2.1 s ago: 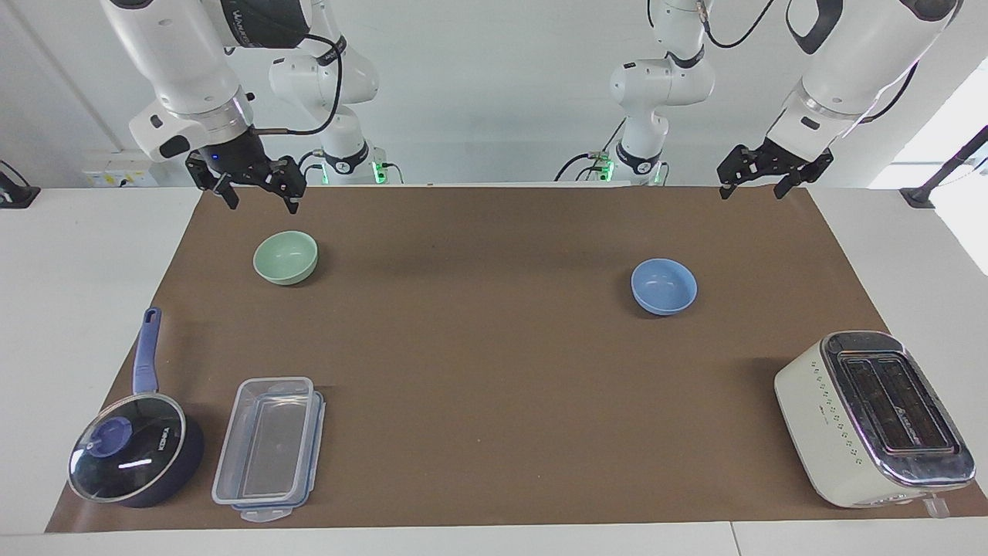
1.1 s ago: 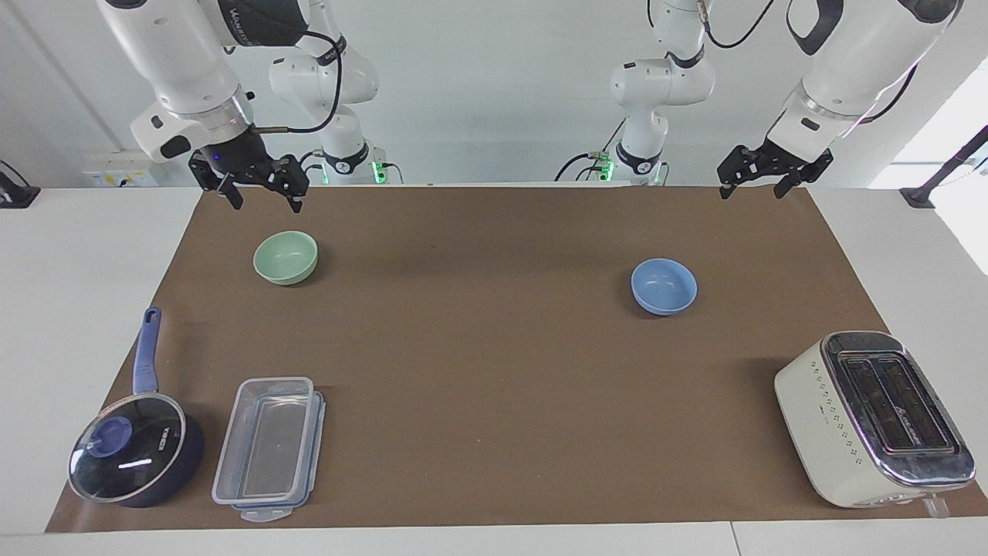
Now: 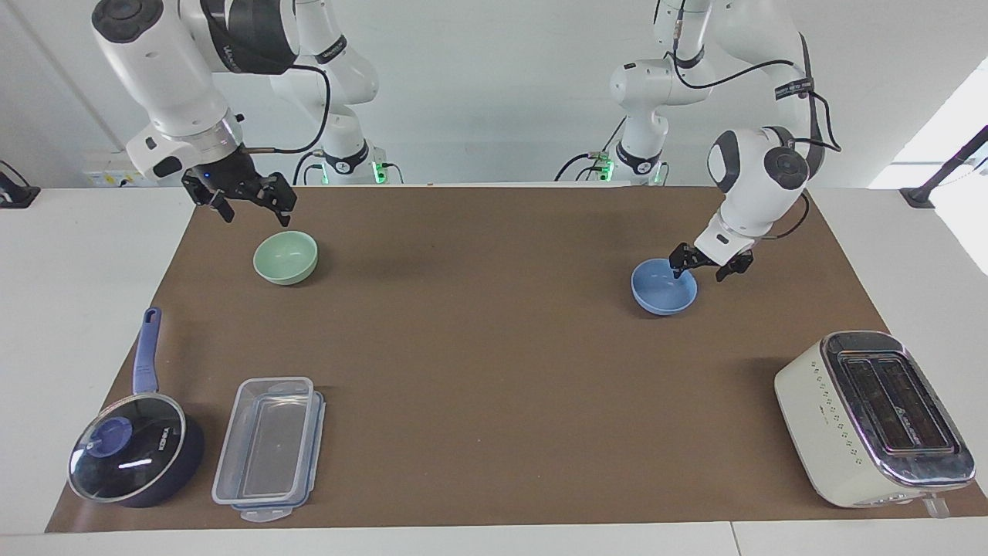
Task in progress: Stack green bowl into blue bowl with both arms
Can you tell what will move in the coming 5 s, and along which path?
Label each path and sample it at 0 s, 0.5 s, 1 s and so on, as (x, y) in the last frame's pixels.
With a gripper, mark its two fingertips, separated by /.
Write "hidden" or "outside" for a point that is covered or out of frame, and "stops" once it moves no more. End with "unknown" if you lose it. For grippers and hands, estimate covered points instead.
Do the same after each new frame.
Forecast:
green bowl: (286, 258) (286, 258) (286, 258) (286, 258) (286, 258) (286, 259) (291, 255) (323, 247) (403, 250) (501, 267) (510, 267)
blue bowl: (664, 286) (663, 284) (655, 281) (590, 277) (504, 276) (502, 283) stops
robot's left gripper: (678, 277)/(717, 279) (679, 280)/(702, 282) (691, 283)/(693, 284) (614, 275)/(616, 275) (524, 272)/(526, 272) (518, 276)/(532, 273) (597, 266)/(638, 259) (727, 222)/(775, 220) (719, 209)/(769, 208) stops
robot's right gripper: (232, 219)/(284, 223) (239, 240)/(284, 242) (240, 252)/(281, 253) (239, 255)/(279, 254) (241, 259)/(280, 258) (252, 264)/(272, 263) (257, 262)/(259, 261) (305, 252)/(307, 252) (406, 259)/(408, 258) (469, 276)/(471, 275) (481, 274)/(483, 273)

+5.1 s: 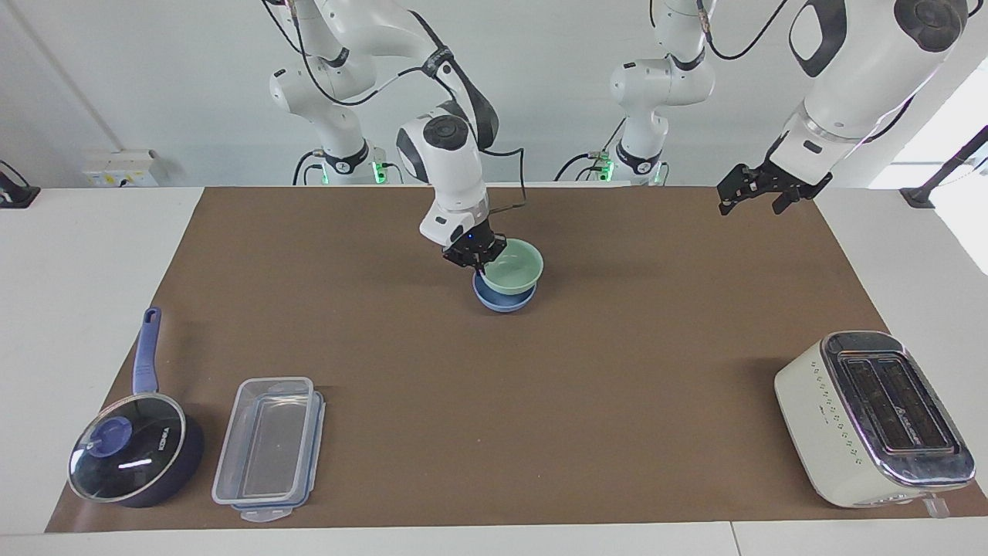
robot's right gripper: (480, 274)/(482, 274) (475, 276)/(477, 275) (476, 278)/(479, 278) (476, 279)/(479, 279) (474, 282)/(484, 280) (405, 270)/(448, 265) (309, 263)/(355, 264) (258, 250)/(306, 256) (239, 238)/(292, 245) (230, 222)/(284, 230) (231, 215)/(286, 222)

